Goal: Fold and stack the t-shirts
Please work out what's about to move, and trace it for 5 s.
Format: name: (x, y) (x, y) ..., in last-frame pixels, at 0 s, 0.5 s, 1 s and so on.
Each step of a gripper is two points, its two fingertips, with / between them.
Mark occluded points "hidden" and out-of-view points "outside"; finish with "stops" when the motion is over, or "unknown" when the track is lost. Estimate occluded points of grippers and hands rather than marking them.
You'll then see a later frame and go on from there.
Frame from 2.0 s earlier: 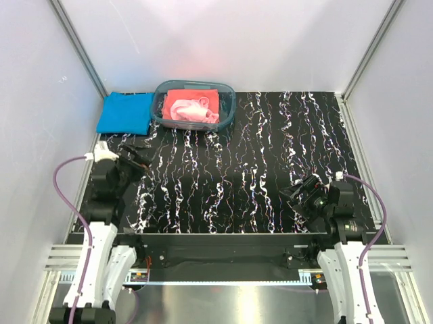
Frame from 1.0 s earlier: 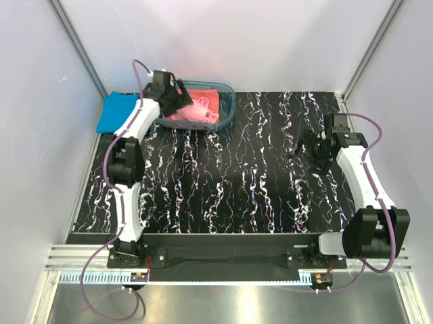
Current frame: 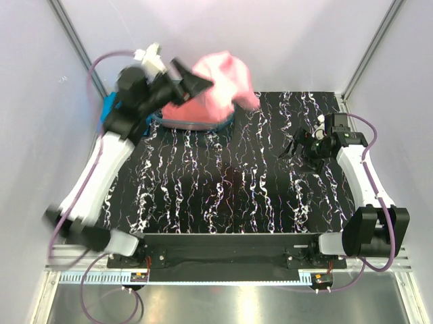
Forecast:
pink t-shirt: (225, 82) (232, 218) (232, 219) (235, 208) (242, 173) hidden (264, 167) (264, 167) (264, 167) (261, 167) (193, 155)
robot's left gripper: (198, 90)/(211, 81) (158, 198)/(171, 193) (160, 206)/(169, 202) (166, 194)/(176, 190) (169, 181)/(178, 178) (162, 182)/(173, 180) (156, 186)/(172, 183) (190, 188)/(203, 186) (159, 177)/(172, 174) (151, 191)/(167, 187) (146, 187)/(168, 183)
robot's right gripper: (280, 158)/(297, 170) (253, 186)/(263, 190) (252, 198)/(263, 200) (248, 197)/(248, 197) (331, 77)/(331, 77) (281, 86)/(281, 86) (211, 153)/(225, 156) (253, 172)/(267, 177) (207, 180)/(223, 176) (213, 176)/(213, 176) (184, 132)/(184, 132)

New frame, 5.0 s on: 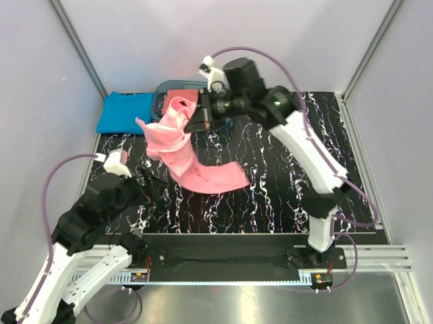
pink t-shirt: (187, 154) (199, 160) (255, 153) (256, 153) (257, 158) (258, 163) (261, 170) (265, 178) (268, 185) (268, 182) (259, 183)
robot's left gripper: (144, 186)/(167, 182) (129, 184)/(151, 178) (170, 183)/(192, 180) (184, 187)/(206, 185) (183, 181)/(204, 178) (178, 183)/(199, 180) (203, 186)/(223, 195) (225, 175)/(245, 187) (230, 165)/(243, 171) (245, 165)/(246, 165) (234, 164)/(234, 164)
robot's right gripper: (185, 131)/(185, 131) (231, 113)/(231, 113) (283, 153)/(294, 163) (263, 161)/(274, 165) (268, 165)/(273, 166) (264, 163)/(264, 163) (262, 149)/(262, 149) (264, 153)/(264, 153) (267, 151)/(267, 151) (269, 147)/(269, 147) (283, 142)/(283, 142)

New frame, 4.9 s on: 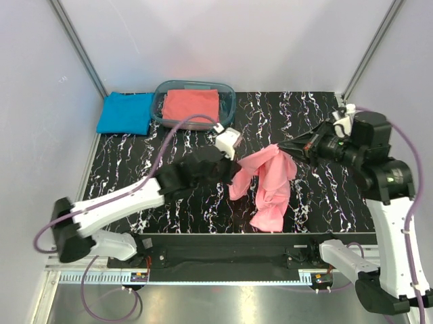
pink t-shirt: (269, 181) (221, 191) (216, 194) (214, 194) (237, 181) (250, 170) (247, 168) stops
robot's left gripper: (240, 166)/(240, 166) (181, 155)/(181, 155) (157, 157)/(172, 156) (163, 184)/(176, 183) (174, 192)/(182, 192) (196, 201)/(203, 202) (186, 192)/(192, 192) (170, 187)/(182, 187) (177, 203)/(186, 202) (181, 198)/(181, 198) (159, 193)/(159, 193)
robot's right gripper: (279, 145)/(279, 145) (250, 131)/(251, 132) (246, 159)/(256, 163) (222, 185)/(234, 186) (253, 160)/(265, 163) (273, 146)/(293, 152) (274, 162)/(293, 171) (276, 171)/(294, 180) (276, 177)/(295, 186) (277, 188)/(293, 199) (283, 202)/(291, 209)

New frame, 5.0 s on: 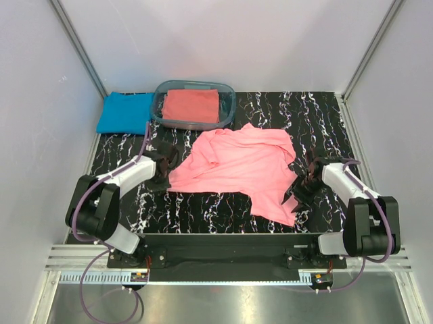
pink t-shirt: (244, 167) (239, 165) (235, 163) (235, 163) (235, 163) (234, 162) (234, 161) (235, 160) (237, 149) (243, 124) (231, 119)
robot's left gripper: (158, 193)/(158, 193) (151, 186)/(151, 186) (149, 182)/(149, 182) (151, 181)/(151, 181) (151, 189)/(151, 189) (152, 191)/(152, 191) (152, 191)/(152, 191) (153, 191)/(153, 191) (148, 166)/(148, 166) (133, 134)/(133, 134) (133, 116)/(133, 116)
robot's right gripper: (283, 203)/(291, 211) (274, 206)/(284, 212) (250, 172)/(263, 176) (272, 199)/(278, 202) (275, 169)/(283, 173) (285, 186)/(292, 189) (278, 194)/(283, 198) (277, 195)/(277, 195) (307, 130)/(307, 130) (358, 74)/(358, 74) (366, 58)/(366, 58)

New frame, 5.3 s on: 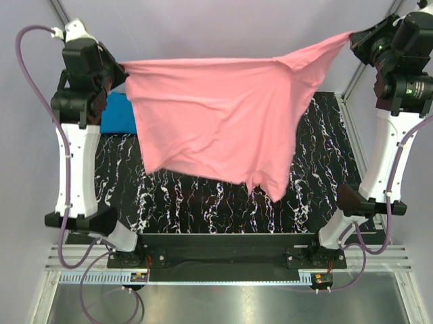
pink t-shirt: (223, 116) (240, 114) (257, 112) (245, 112) (247, 110) (263, 135) (247, 189) (222, 199) (222, 184) (221, 166) (224, 167)
robot's left gripper: (120, 67)/(120, 67) (120, 64)/(120, 64) (98, 86)/(98, 86) (107, 81)/(107, 81) (113, 76)/(113, 76) (90, 114)/(90, 114) (89, 117)/(89, 117) (138, 155)/(138, 155) (140, 134)/(140, 134) (130, 118)/(130, 118) (78, 94)/(78, 94)
robot's right gripper: (354, 35)/(354, 35) (371, 22)/(371, 22) (419, 42)/(419, 42) (406, 33)/(406, 33) (395, 36)/(395, 36) outside (410, 87)/(410, 87) (320, 137)/(320, 137) (307, 118)/(307, 118) (320, 96)/(320, 96) (389, 77)/(389, 77)

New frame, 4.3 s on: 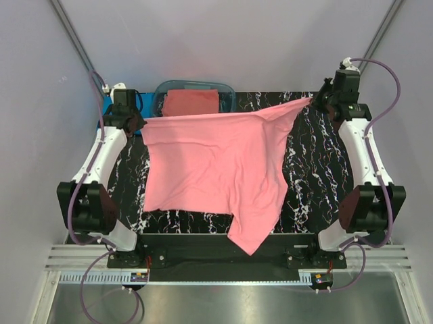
pink t-shirt: (221, 166) (223, 167) (226, 167) (223, 176) (222, 175) (227, 159) (224, 184) (222, 208) (226, 217) (224, 206) (223, 196)
robot's left gripper: (136, 124)/(136, 124) (100, 98)/(100, 98) (50, 106)/(50, 106) (92, 109)/(92, 109) (134, 134)/(134, 134) (108, 98)/(108, 98) (34, 148)/(34, 148) (105, 134)/(105, 134) (148, 156)/(148, 156) (149, 130)/(149, 130) (148, 137)/(148, 137)
robot's right gripper: (313, 101)/(313, 101) (362, 72)/(362, 72) (419, 102)/(419, 102) (368, 109)/(368, 109) (328, 131)/(328, 131) (373, 97)/(373, 97) outside (364, 146)/(364, 146) (320, 156)/(320, 156) (311, 132)/(311, 132) (305, 129)/(305, 129)

